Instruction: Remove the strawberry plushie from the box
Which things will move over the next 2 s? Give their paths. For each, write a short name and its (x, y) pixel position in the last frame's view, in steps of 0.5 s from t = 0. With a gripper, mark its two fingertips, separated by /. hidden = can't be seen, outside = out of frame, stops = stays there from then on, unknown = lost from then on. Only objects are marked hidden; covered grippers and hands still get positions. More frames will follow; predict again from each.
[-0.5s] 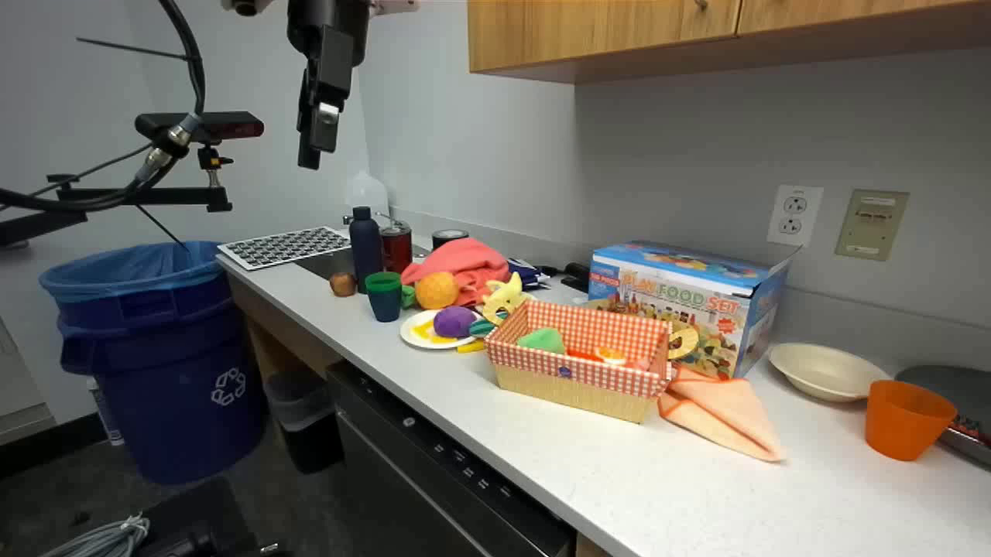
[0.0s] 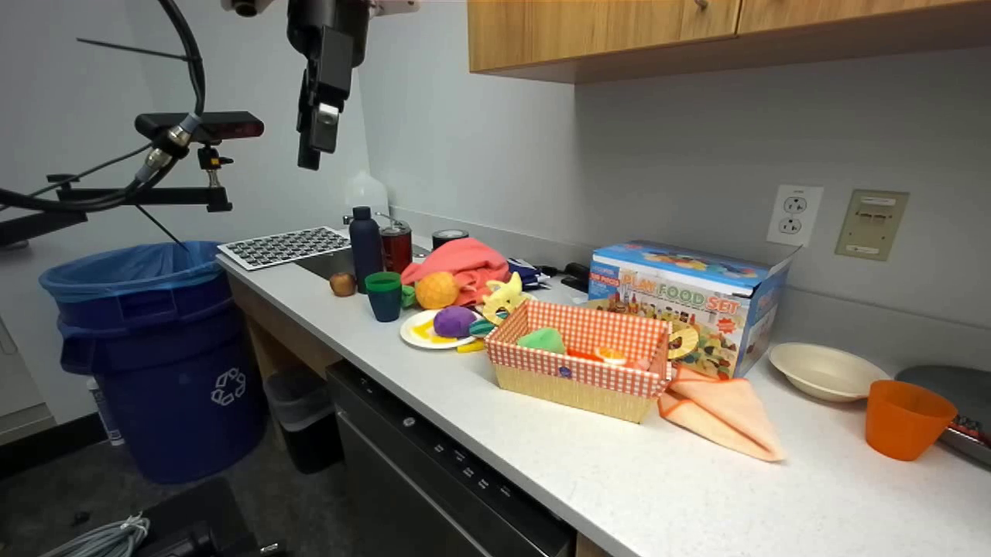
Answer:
gripper: (324, 149)/(311, 167) (374, 157)/(356, 167) (488, 183)/(458, 184) (525, 199)/(492, 199) (534, 207)/(501, 206)

